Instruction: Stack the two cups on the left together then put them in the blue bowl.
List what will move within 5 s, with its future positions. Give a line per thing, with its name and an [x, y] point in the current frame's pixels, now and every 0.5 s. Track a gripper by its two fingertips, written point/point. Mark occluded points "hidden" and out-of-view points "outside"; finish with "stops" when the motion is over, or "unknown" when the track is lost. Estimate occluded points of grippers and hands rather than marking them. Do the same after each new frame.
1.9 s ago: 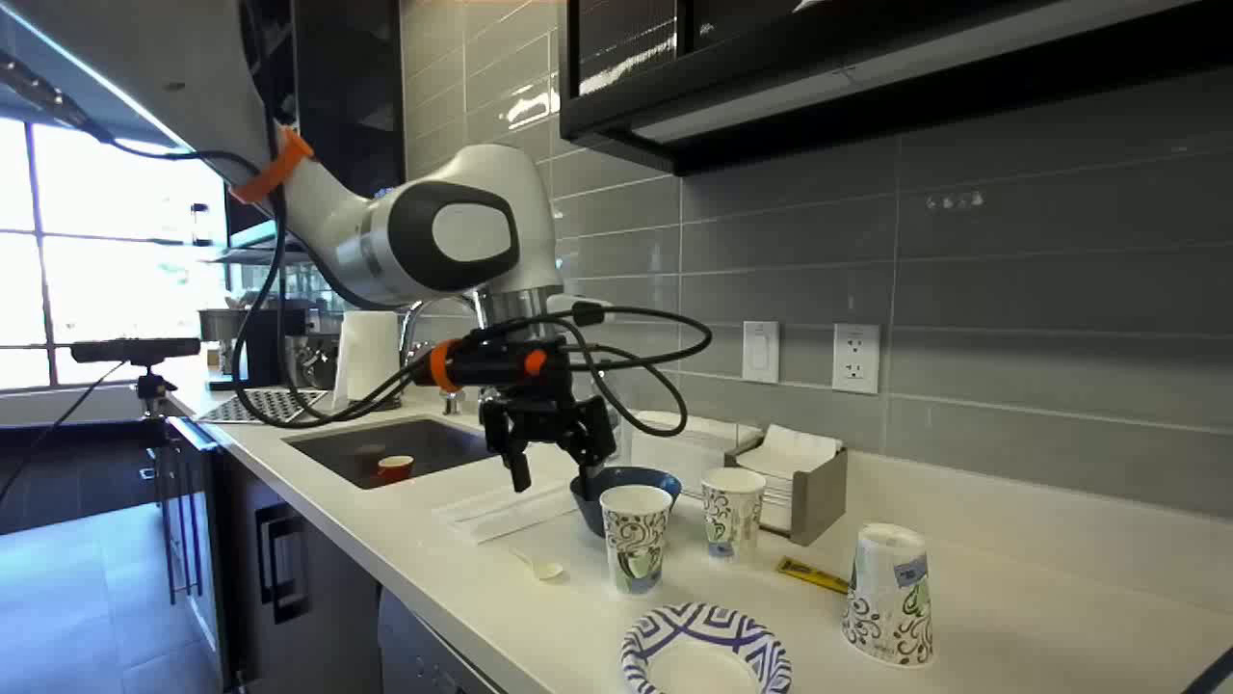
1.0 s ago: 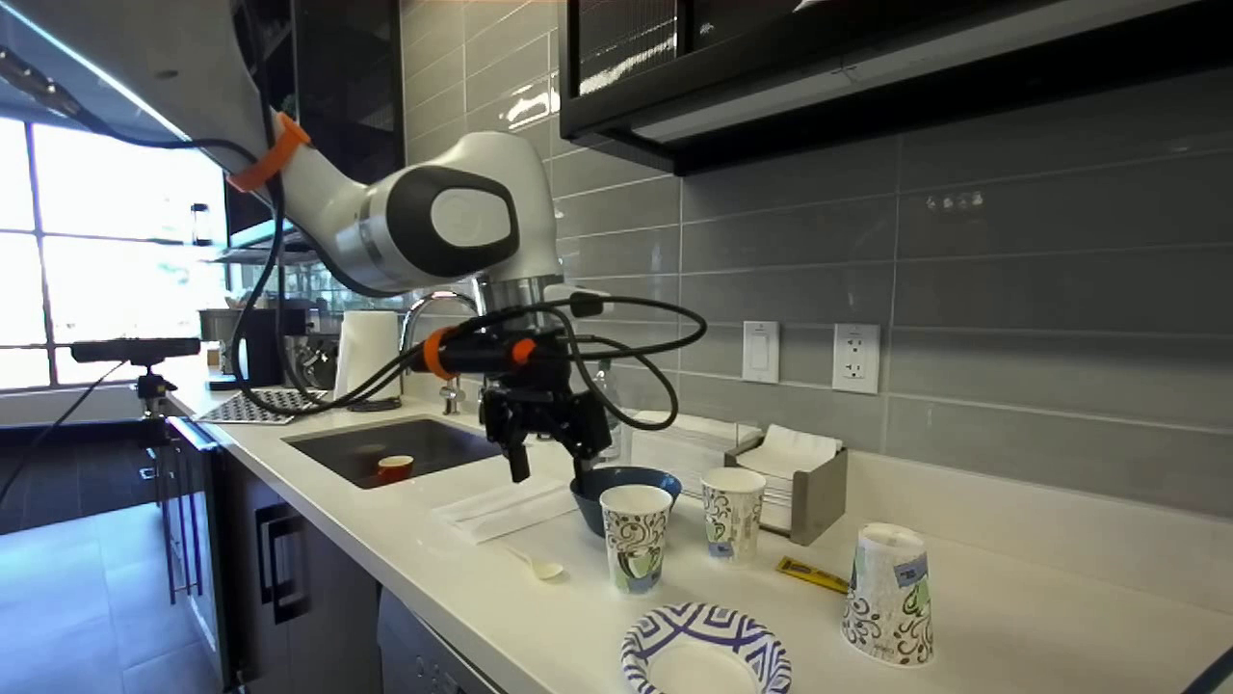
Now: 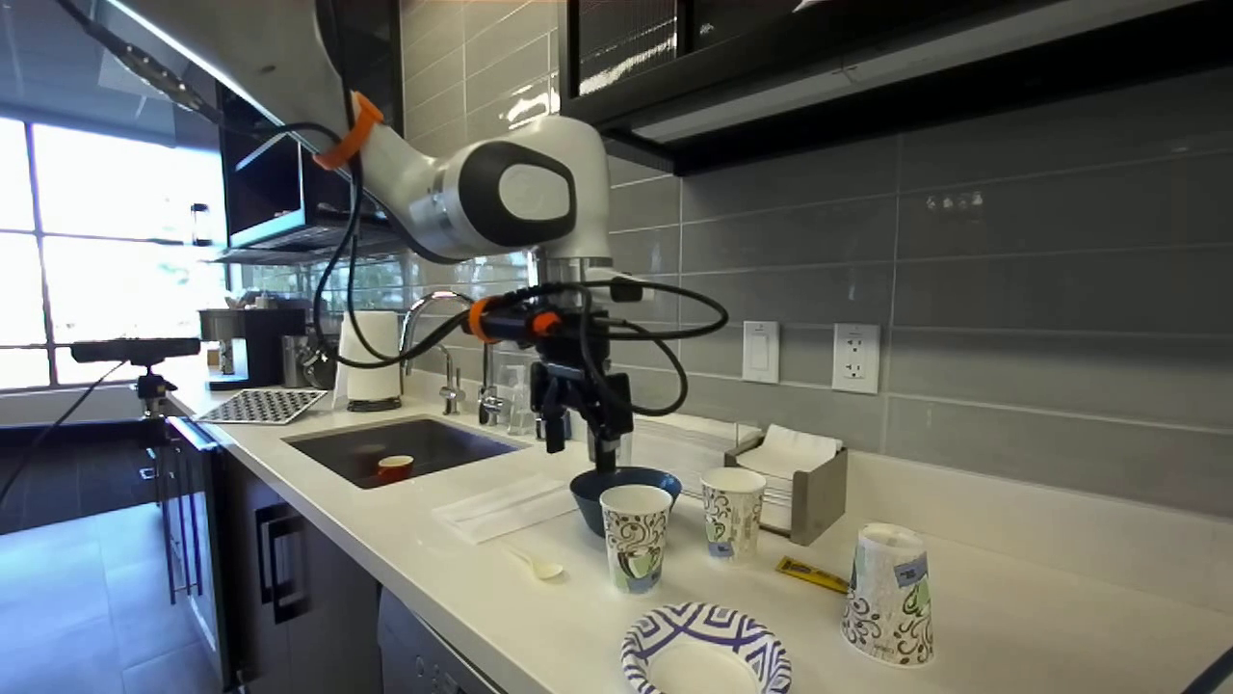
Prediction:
patterned paper cup: [636, 538] [636, 538] [636, 538] [636, 538] [634, 539] [641, 501] [651, 449] [661, 396] [689, 401] [719, 420] [724, 437]
gripper: [605, 470]/[559, 452] [640, 493]/[593, 473] [659, 502]/[613, 480] [655, 511]/[633, 498] [657, 529]/[636, 515] [651, 518]/[649, 518] [654, 458]/[653, 458] [671, 372]/[670, 371] [711, 373]/[710, 373] [736, 403]/[735, 402] [740, 417]/[738, 417]

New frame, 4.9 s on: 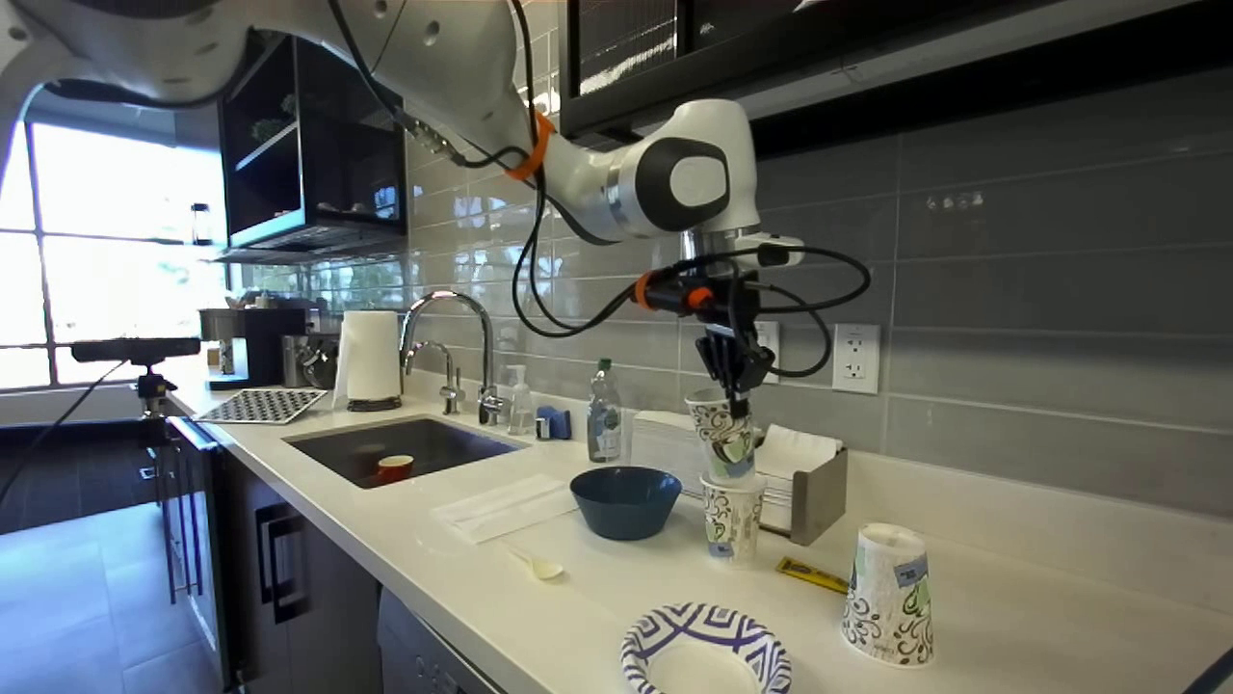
patterned paper cup: [724, 436] [723, 442] [731, 500] [732, 509] [732, 509] [732, 509] [728, 509] [720, 482] [685, 438] [656, 435] [632, 448]
patterned paper cup: [732, 515] [732, 515] [732, 515] [732, 515] [732, 515] [732, 515] [729, 516] [722, 489] [687, 446] [658, 442] [632, 454]
gripper: [739, 416]/[738, 415] [738, 425]/[737, 425] [743, 438]/[728, 428] [753, 456]/[720, 435] [758, 494]/[722, 467] [751, 507]/[733, 493] [743, 500]/[741, 499] [738, 475]/[736, 474] [709, 422]/[707, 422] [648, 403]/[646, 402] [639, 427]/[637, 426]

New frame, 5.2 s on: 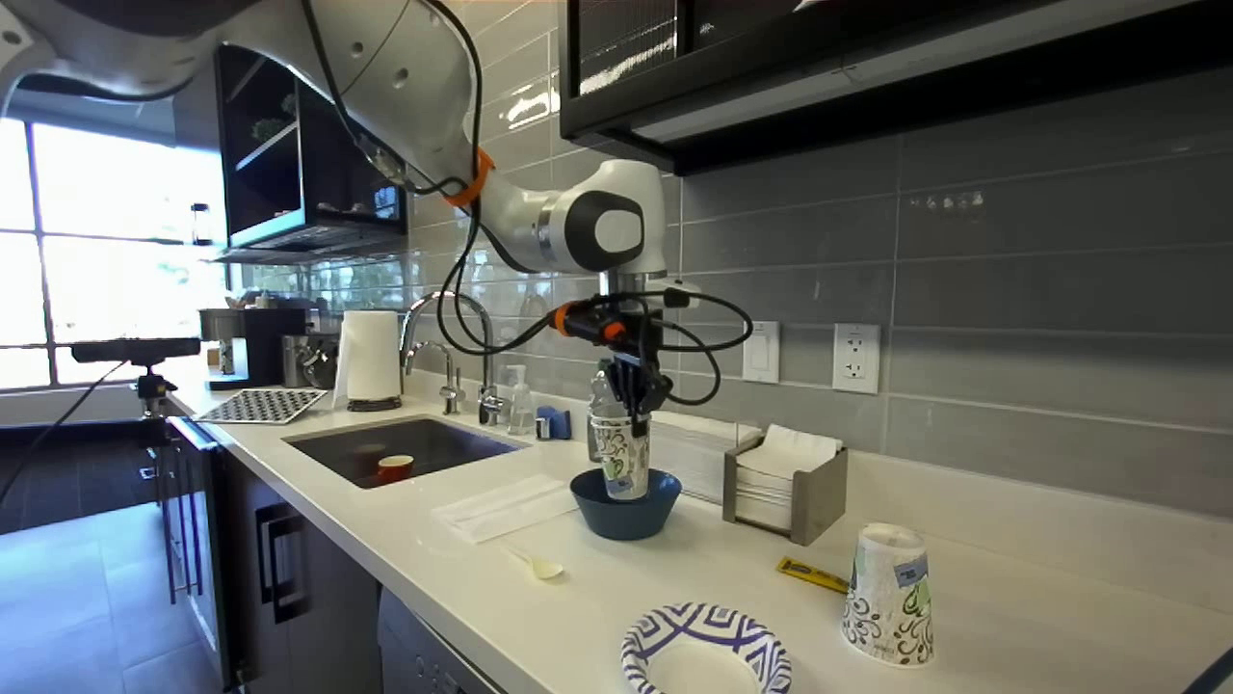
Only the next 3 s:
patterned paper cup: [622, 453] [622, 464] [621, 477] stops
patterned paper cup: [622, 459] [622, 470] [621, 483] stops
gripper: [639, 435]/[637, 434] [640, 446]/[639, 445] [637, 466]/[636, 465] [643, 472]/[630, 464] [650, 451]/[619, 434] [638, 399]/[600, 384] [605, 364]/[560, 353]

